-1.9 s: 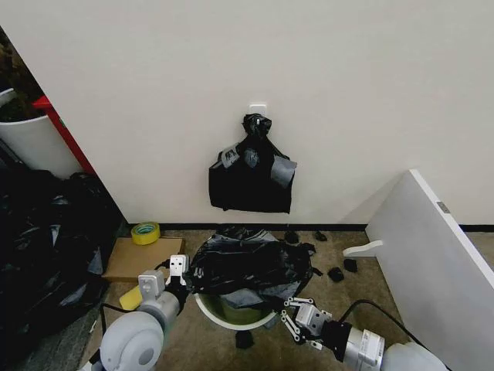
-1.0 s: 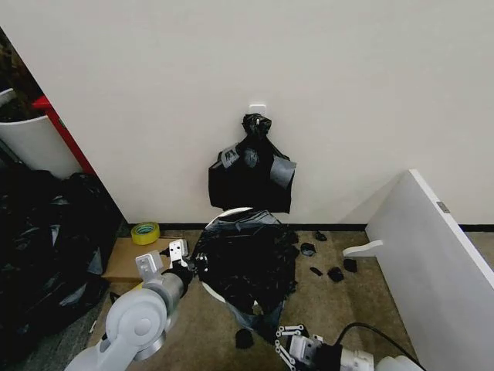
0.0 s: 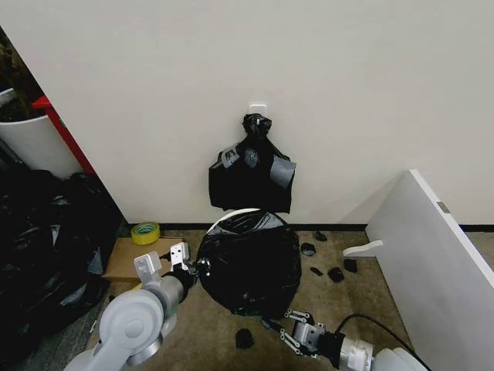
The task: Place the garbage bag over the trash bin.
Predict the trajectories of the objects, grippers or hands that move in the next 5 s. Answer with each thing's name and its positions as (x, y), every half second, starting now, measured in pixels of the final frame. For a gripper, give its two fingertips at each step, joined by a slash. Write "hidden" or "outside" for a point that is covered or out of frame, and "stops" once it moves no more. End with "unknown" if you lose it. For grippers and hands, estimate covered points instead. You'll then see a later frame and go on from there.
black garbage bag: (249, 264) (248, 272) (246, 280) (244, 288) (246, 293) (246, 299) (248, 303) (253, 305) (259, 306) stops
white round trash bin: (247, 261) (246, 269) (244, 276) (243, 284) (245, 288) (245, 295) (248, 300) (252, 301) (256, 302) (260, 308) (259, 305)
robot's left gripper: (211, 257)/(211, 256) (204, 252)/(205, 252) (205, 257)/(205, 257) (208, 264)/(208, 264) (211, 267)/(211, 267) (208, 270)/(209, 270) (211, 267)/(211, 267) (223, 267)/(223, 268) (231, 266)/(231, 266) (235, 268)/(235, 268) (233, 264)/(233, 264)
robot's right gripper: (267, 311)/(265, 318) (278, 315)/(270, 347) (296, 245)/(276, 282) (263, 251)/(250, 282) (263, 260)/(259, 270) (260, 266)/(260, 266) (270, 248)/(270, 248) (283, 251)/(283, 251) (292, 250)/(292, 250) (284, 256)/(284, 256) (296, 246)/(292, 255)

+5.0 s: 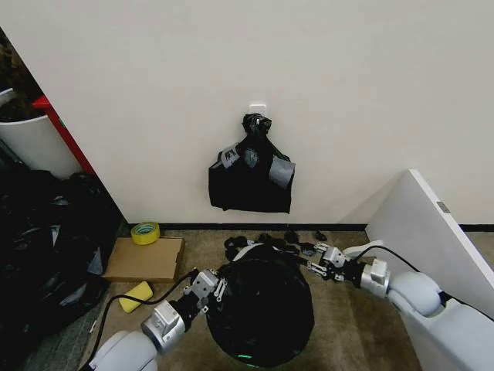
black garbage bag: (260, 307) (258, 305) (246, 283) (255, 269) (272, 273) (280, 283) (284, 290) (285, 293) (284, 297) (284, 300) (276, 298)
white round trash bin: (259, 305) (257, 304) (245, 284) (254, 271) (272, 274) (279, 284) (281, 289) (282, 292) (282, 294) (281, 297) (274, 296)
robot's left gripper: (233, 264)/(233, 264) (230, 265)/(230, 265) (212, 255)/(213, 255) (219, 247)/(220, 247) (238, 250)/(239, 250) (247, 256)/(247, 256) (246, 261)/(247, 261) (247, 265)/(247, 265) (246, 266)/(246, 266) (247, 270)/(247, 271) (240, 267)/(240, 267)
robot's right gripper: (298, 245)/(293, 255) (316, 230)/(303, 251) (310, 216)/(291, 230) (285, 249)/(280, 252) (272, 269)/(272, 269) (267, 274)/(267, 274) (263, 268)/(263, 268) (266, 266)/(266, 266) (263, 267)/(262, 267) (258, 267)/(258, 267) (247, 263)/(245, 265)

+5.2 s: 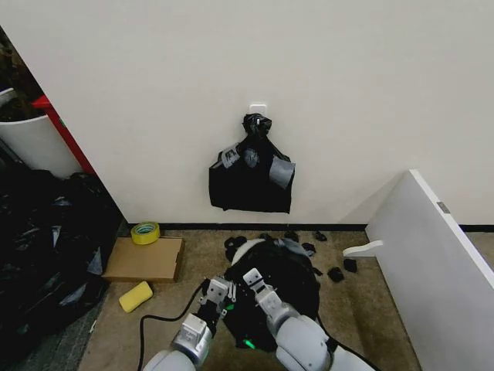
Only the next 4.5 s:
black garbage bag: (272, 297) (256, 277) (254, 271) (252, 269) (252, 278) stops
white round trash bin: (271, 294) (255, 277) (253, 272) (251, 270) (250, 280) stops
robot's left gripper: (237, 266)/(237, 266) (222, 255)/(222, 255) (213, 250)/(213, 250) (214, 265)/(214, 265) (215, 270)/(220, 268) (205, 270)/(225, 266) (190, 254)/(222, 258) (168, 249)/(208, 255) (170, 253)/(210, 259) unknown
robot's right gripper: (249, 266)/(242, 271) (283, 256)/(259, 270) (306, 248)/(275, 260) (351, 245)/(316, 247) (345, 252)/(311, 254) (347, 252)/(313, 254) (374, 247)/(337, 246) (384, 256)/(342, 255) (382, 263)/(340, 262) unknown

